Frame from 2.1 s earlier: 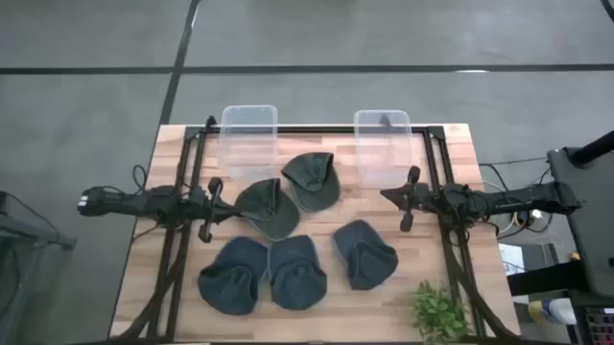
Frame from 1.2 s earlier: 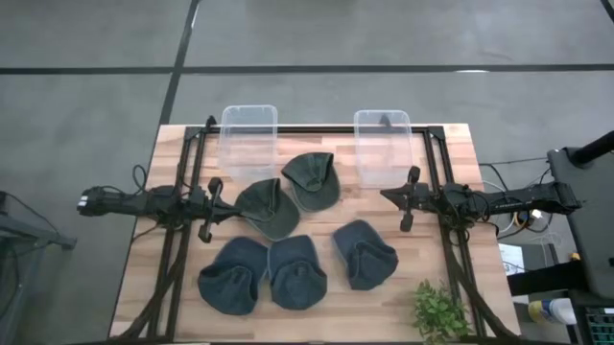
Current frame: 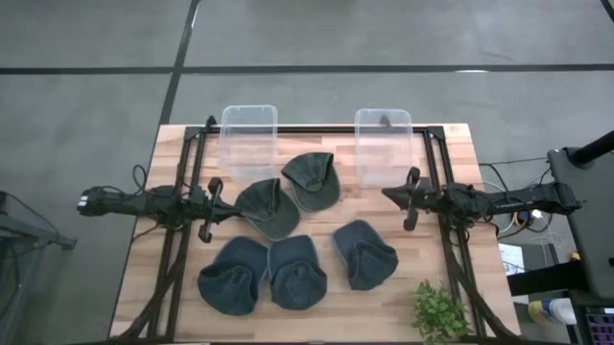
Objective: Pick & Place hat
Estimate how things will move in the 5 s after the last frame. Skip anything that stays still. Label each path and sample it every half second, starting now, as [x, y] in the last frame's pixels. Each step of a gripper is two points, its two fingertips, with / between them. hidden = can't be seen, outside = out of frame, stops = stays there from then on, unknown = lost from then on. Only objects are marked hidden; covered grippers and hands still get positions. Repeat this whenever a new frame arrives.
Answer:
clear plastic bin: [384, 148] [393, 164] [394, 172] [394, 172] [394, 172] [394, 172] [394, 174] [394, 176] [391, 174] [380, 154] [380, 154]
robot's right gripper: [380, 192]/[380, 191] [383, 186]/[383, 186] [394, 189]/[394, 189] [395, 195]/[388, 194] [400, 203]/[397, 188] [399, 186]/[399, 171] [392, 172]/[393, 164] [384, 156]/[384, 155] [383, 141]/[383, 140] [375, 128]/[377, 122] [371, 114]/[377, 100]

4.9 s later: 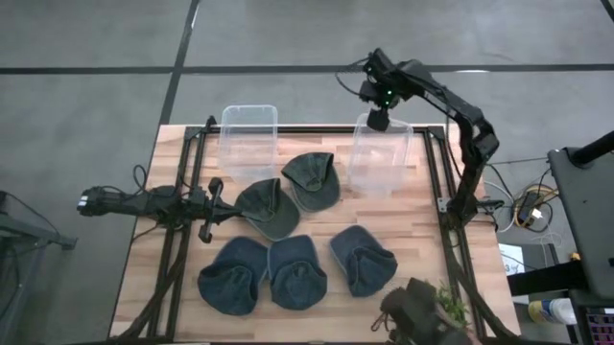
blue baseball cap: [364, 261] [364, 261] [364, 261] [364, 261] [364, 261] [364, 261] [363, 261] [361, 263] [356, 255] [351, 220] [357, 158]
robot's right gripper: [373, 117]/[378, 103] [370, 145]/[375, 131] [383, 218]/[387, 206] [373, 252]/[382, 242] [361, 255]/[372, 248] [359, 243]/[370, 235] [366, 247]/[377, 239] [366, 247]/[369, 245] [352, 245]/[352, 245] [360, 217]/[360, 217] [373, 151]/[373, 151]

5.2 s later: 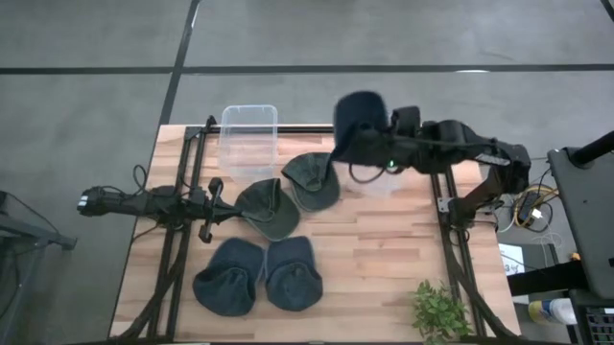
blue baseball cap: [362, 129] [379, 133] [375, 147] [375, 154] [374, 162] stops
robot's left gripper: [242, 213]/[242, 213] [242, 213]/[242, 213] [242, 213]/[242, 213] [242, 213]/[242, 213] [242, 213]/[242, 213] [242, 213]/[242, 213] [242, 213]/[242, 213] [242, 210]/[242, 210] [225, 192]/[225, 192] [220, 173]/[220, 173] [240, 184]/[240, 185]
robot's right gripper: [382, 128]/[383, 128] [395, 127]/[395, 127] [389, 136]/[389, 136] [387, 146]/[387, 146] [384, 148]/[392, 148] [368, 154]/[382, 149] [347, 181]/[358, 174] [328, 192]/[337, 184] [328, 203]/[338, 196] [325, 200]/[334, 192] [320, 198]/[330, 191]

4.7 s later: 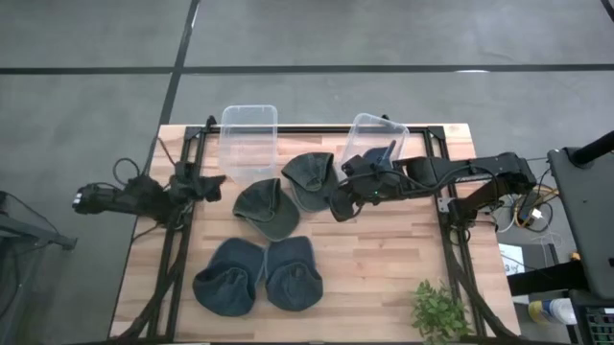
blue baseball cap: [293, 274] [293, 274] [293, 274] [293, 274] [293, 274] [293, 274] [293, 277] [297, 270] [302, 249] [304, 231] [307, 224]
robot's left gripper: [231, 181]/[231, 181] [255, 188]/[255, 191] [264, 215]/[266, 220] [264, 245]/[268, 248] [260, 258]/[265, 262] [264, 257]/[270, 261] [271, 260]/[276, 264] [276, 259]/[276, 259] [280, 231]/[281, 232] [277, 218]/[277, 218] [280, 216]/[280, 216]
robot's right gripper: [323, 199]/[333, 191] [317, 202]/[326, 195] [320, 220]/[328, 212] [321, 224]/[328, 214] [322, 231]/[329, 221] [323, 233]/[329, 222] [323, 233]/[329, 222] [323, 233]/[329, 222] [326, 235]/[331, 225] [326, 222]/[332, 213] [319, 222]/[326, 216]

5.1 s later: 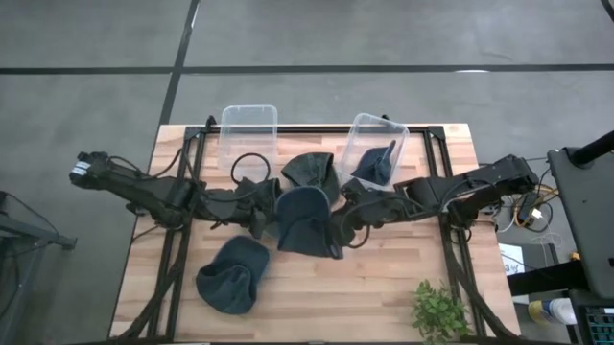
blue baseball cap: [307, 224] [307, 221] [322, 199] [342, 173] [361, 147] [365, 149] [368, 153] stops
robot's left gripper: [280, 216]/[280, 216] [281, 212]/[282, 215] [271, 188]/[275, 193] [260, 171]/[263, 177] [262, 172]/[265, 178] [262, 172]/[265, 178] [261, 171]/[264, 177] [261, 171]/[264, 177] [261, 183]/[264, 189] [231, 214]/[236, 220] [221, 239]/[227, 244]
robot's right gripper: [320, 222]/[325, 217] [324, 217]/[324, 217] [334, 194]/[334, 194] [373, 146]/[373, 146] [384, 134]/[385, 134] [378, 144]/[379, 144] [384, 147]/[384, 147] [382, 147]/[388, 147] [375, 134]/[389, 133] [363, 149]/[374, 144] [343, 170]/[351, 162]

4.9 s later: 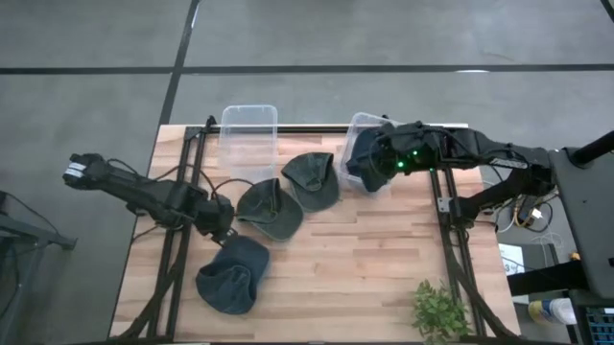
blue baseball cap: [232, 275] [232, 275] [232, 275] [235, 276] [257, 271] [281, 233] [291, 211] [291, 207] [292, 206] [300, 202] [309, 198]
robot's left gripper: [220, 234]/[226, 239] [222, 245]/[227, 249] [222, 245]/[228, 249] [233, 249]/[234, 250] [250, 244]/[250, 245] [268, 206]/[268, 206] [272, 184]/[272, 184] [272, 186]/[272, 186] [271, 187]/[271, 188] [272, 191]/[272, 193] [263, 169]/[266, 174]
robot's right gripper: [348, 168]/[356, 161] [335, 171]/[342, 163] [331, 167]/[338, 160] [330, 162]/[337, 154] [330, 162]/[337, 155] [329, 176]/[336, 169] [322, 192]/[329, 186] [305, 202]/[311, 198] [312, 197]/[312, 197] [317, 193]/[317, 193] [334, 174]/[334, 174]

